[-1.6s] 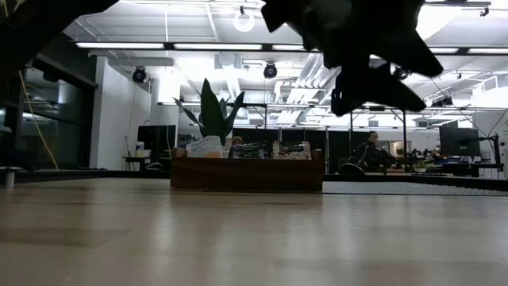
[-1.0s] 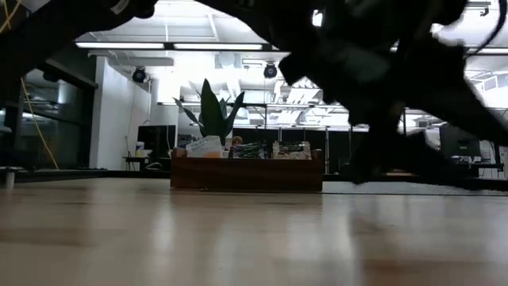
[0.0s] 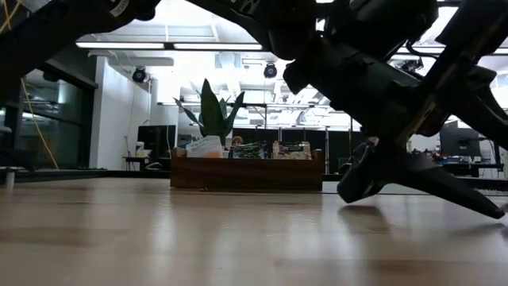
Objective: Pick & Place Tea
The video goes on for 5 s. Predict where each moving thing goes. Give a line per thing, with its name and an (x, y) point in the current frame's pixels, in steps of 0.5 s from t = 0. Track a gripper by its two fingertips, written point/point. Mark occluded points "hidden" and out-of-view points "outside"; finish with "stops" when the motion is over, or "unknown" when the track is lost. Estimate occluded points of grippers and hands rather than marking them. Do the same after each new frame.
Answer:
white and orange tea packet: hidden hidden hidden hidden (465, 184) (361, 132) (269, 87) (229, 72) (209, 94) (203, 139) (202, 148)
robot's left gripper: outside outside outside outside (451, 118)/(451, 118) (289, 77)/(289, 77) (256, 66)/(256, 66) (220, 52)/(220, 52) (189, 78)/(189, 78) (191, 116)/(191, 116) (190, 130)/(190, 130)
robot's right gripper: outside outside outside outside outside outside (487, 91)/(487, 91) (456, 99)/(456, 99) (427, 99)/(427, 99) (422, 97)/(422, 97) (417, 95)/(417, 95)

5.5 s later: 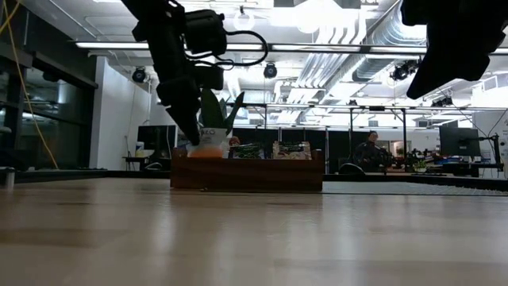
white and orange tea packet: (208, 146) (203, 154) (199, 158) stops
wooden tea organizer box: (247, 171) (240, 171) stops
robot's left gripper: (195, 128)/(195, 128) (184, 142)/(184, 142) (185, 138)/(185, 138) (187, 127)/(186, 126) (188, 83)/(190, 77) (158, 70)/(160, 65) (133, 66)/(133, 66) (125, 73)/(125, 73) (125, 79)/(125, 79) (132, 71)/(132, 71) (132, 78)/(132, 78)
robot's right gripper: (411, 97)/(411, 97) (411, 96)/(411, 96) (411, 96)/(411, 96) (411, 97)/(411, 97) (403, 75)/(403, 75) (398, 60)/(398, 60) (354, 64)/(354, 64) (353, 66)/(353, 66) (375, 42)/(375, 42) (390, 56)/(390, 56) (389, 78)/(389, 78)

